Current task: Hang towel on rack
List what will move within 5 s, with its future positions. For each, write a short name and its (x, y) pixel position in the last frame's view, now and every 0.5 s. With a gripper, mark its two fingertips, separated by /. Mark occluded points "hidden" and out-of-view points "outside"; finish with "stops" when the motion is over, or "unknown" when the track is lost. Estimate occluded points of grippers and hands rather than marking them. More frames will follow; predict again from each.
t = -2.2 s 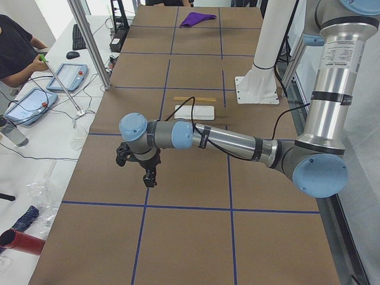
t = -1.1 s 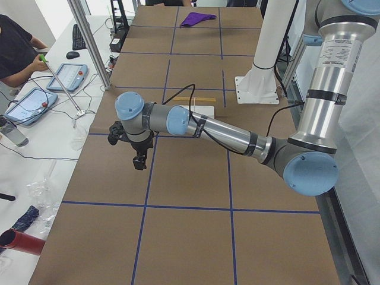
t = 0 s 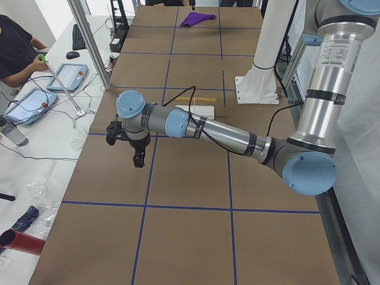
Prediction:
purple towel: (195, 19) (195, 19) (195, 19) (195, 19) (195, 19) (194, 21) (191, 24) (192, 28) (194, 36) (193, 45) (191, 52)
robot's left gripper: (142, 165)/(145, 146) (142, 165)/(146, 146) (142, 165)/(146, 146) (142, 165)/(146, 146) (142, 165)/(146, 146) (142, 163)/(146, 144) (140, 156)/(145, 137) (152, 128)/(155, 111) (170, 92)/(170, 75) (184, 67)/(178, 53) (188, 57)/(178, 46)
robot's right gripper: (193, 10)/(190, 5) (191, 18)/(189, 15) (190, 23)/(188, 20) (189, 25)/(187, 21) (189, 24)/(188, 23) (187, 21)/(187, 21) (187, 10)/(187, 9) (190, 9)/(190, 9) (194, 20)/(194, 20) (193, 31)/(193, 31) (187, 36)/(188, 36)

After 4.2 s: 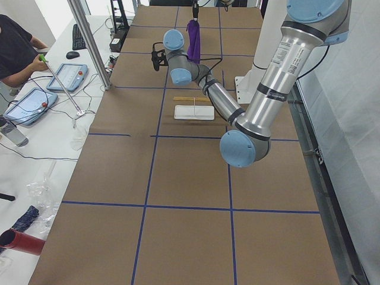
purple towel: (194, 42) (192, 48) (191, 55) (190, 59) (189, 59) (189, 61) (188, 63) (190, 68) (194, 81) (194, 88) (193, 95)
robot's left gripper: (176, 78)/(174, 62) (187, 61)/(178, 48) (189, 54)/(177, 44) (190, 49)/(177, 41) (190, 49)/(180, 42) (186, 46)/(185, 45) (186, 46)/(185, 46) (188, 54)/(188, 53) (197, 71)/(197, 70) (198, 86)/(198, 85) (194, 98)/(194, 98)
robot's right gripper: (195, 26)/(195, 26) (191, 34)/(191, 34) (186, 37)/(186, 37) (185, 36)/(185, 36) (185, 36)/(185, 36) (185, 36)/(185, 36) (184, 35)/(186, 35) (183, 26)/(187, 28) (180, 25)/(183, 26) stops

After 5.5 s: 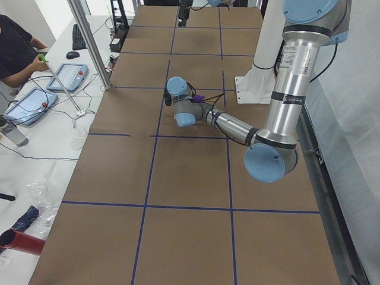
robot's left gripper: (192, 107)/(191, 97) (186, 110)/(185, 95) (163, 122)/(167, 106) (145, 158)/(154, 142) (138, 196)/(150, 178) (155, 204)/(162, 182) (157, 201)/(161, 179) (154, 194)/(159, 174) (154, 191)/(160, 171) (157, 190)/(163, 170) (158, 191)/(164, 171)
robot's right gripper: (179, 27)/(183, 26) (177, 24)/(181, 24) (173, 15)/(176, 13) (174, 7)/(174, 2) (182, 2)/outside (187, 3)/outside (186, 5)/(185, 1) stops

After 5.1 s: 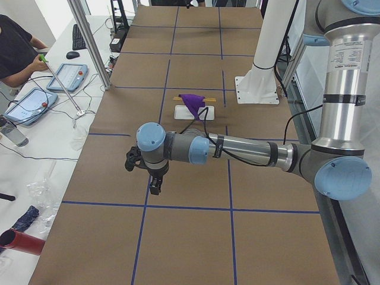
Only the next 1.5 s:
robot's left gripper: (158, 191)/(164, 170) (157, 189)/(164, 169) (152, 185)/(160, 166) (151, 185)/(160, 166)

